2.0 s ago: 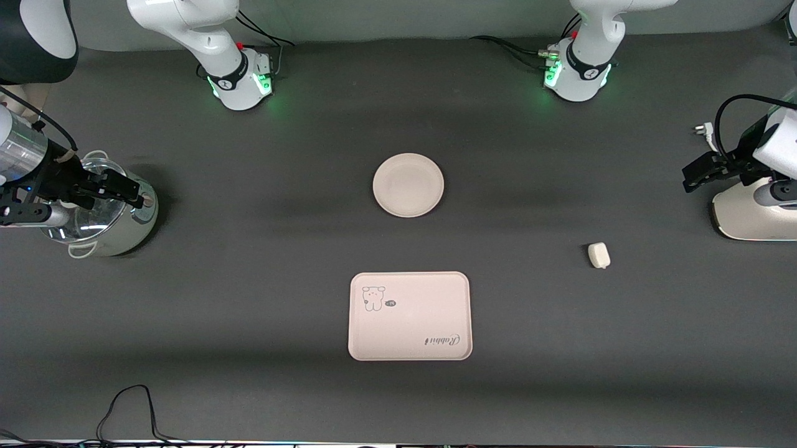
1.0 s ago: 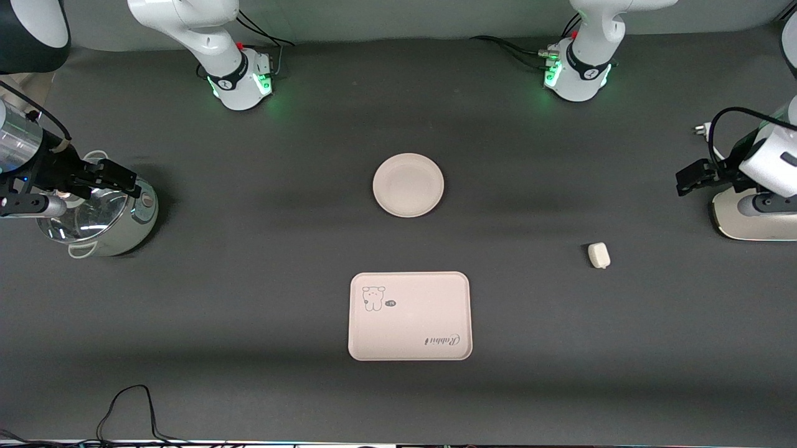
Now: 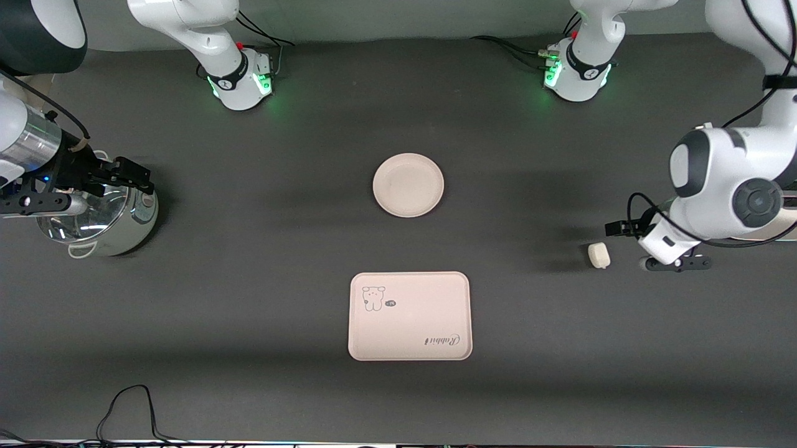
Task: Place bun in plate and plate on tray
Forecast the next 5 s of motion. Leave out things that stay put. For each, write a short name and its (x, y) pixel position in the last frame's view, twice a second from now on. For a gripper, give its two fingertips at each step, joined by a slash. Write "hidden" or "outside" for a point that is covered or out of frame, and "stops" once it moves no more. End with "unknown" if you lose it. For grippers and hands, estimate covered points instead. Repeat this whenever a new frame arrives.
small white bun: (599, 255) (599, 255) (599, 255) (599, 255) (613, 251) (669, 210) hidden hidden hidden hidden hidden
robot's left gripper: (609, 233)/(646, 231) (589, 251)/(621, 249) (583, 255)/(614, 253) (586, 255)/(606, 254) (598, 251)/(609, 250) (653, 210)/(668, 209) (676, 172)/(693, 171) (544, 168)/(559, 165) (432, 173)/(445, 170) (408, 183)/(419, 178) (399, 181)/(416, 173)
robot's right gripper: (106, 193)/(151, 190) (113, 196)/(158, 193) (119, 196)/(164, 192) (119, 196)/(164, 192) (121, 199)/(166, 196) (166, 210)/(209, 204) (184, 209)/(227, 201) (193, 205)/(236, 197) (197, 205)/(239, 197) (199, 207)/(241, 199) (216, 216)/(255, 208)

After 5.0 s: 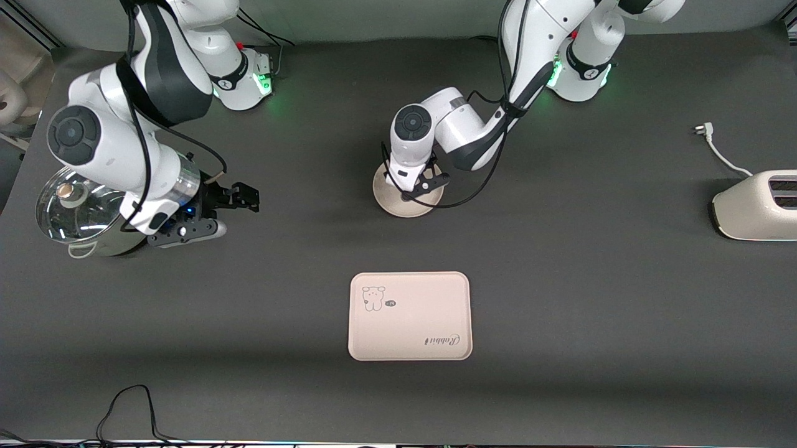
small white bun: hidden (410, 182) (410, 182) (410, 182) (410, 182) (410, 182) (409, 182) (413, 192) (421, 205) (426, 228) (413, 270)
round beige plate: (408, 184) (408, 184) (408, 184) (408, 184) (408, 184) (408, 184) (407, 186) (412, 196) (418, 208) (422, 230) (410, 272)
robot's left gripper: (398, 182)/(417, 173) (409, 194)/(438, 179) (535, 226)/(572, 210) (639, 229)/(681, 214) (664, 216)/(708, 201) (667, 209)/(714, 200) (668, 208)/(717, 200) (687, 207)/(739, 203) (693, 206)/(746, 202) (689, 206)/(741, 202) (687, 201)/(739, 197)
robot's right gripper: (217, 217)/(256, 209) (235, 222)/(271, 215) (292, 207)/(326, 201) (329, 189)/(361, 182) (342, 194)/(372, 190) (355, 192)/(383, 189) (369, 193)/(376, 192) (376, 198)/(378, 198) (379, 205)/(381, 205) (388, 219)/(390, 219) (368, 266)/(369, 266)

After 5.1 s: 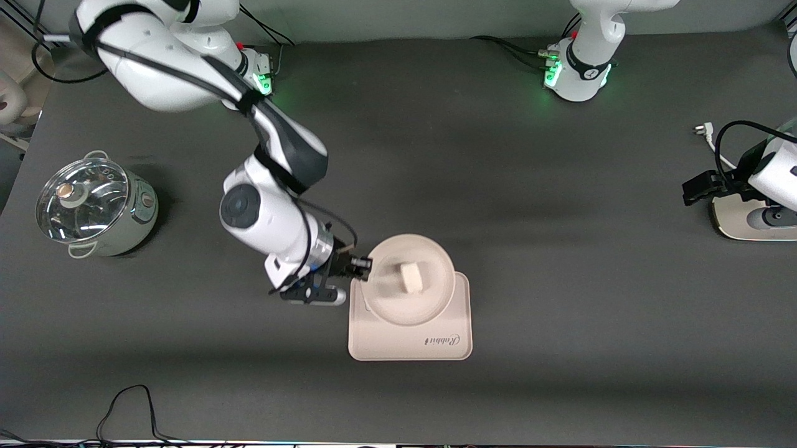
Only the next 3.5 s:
small white bun: (411, 277) (409, 312) stops
round beige plate: (407, 280) (406, 314) stops
robot's left gripper: (687, 201)/(739, 197) (687, 201)/(738, 197) (685, 201)/(737, 197) (685, 198)/(736, 194) (684, 195)/(735, 191) (684, 192)/(736, 188) (679, 178)/(730, 175) (678, 179)/(729, 176)
robot's right gripper: (364, 277)/(365, 277) (366, 308)/(368, 308) (373, 306)/(375, 306) (369, 309)/(374, 309) (350, 314)/(379, 315) (291, 299)/(329, 296) (193, 241)/(237, 238) (126, 198)/(169, 198)

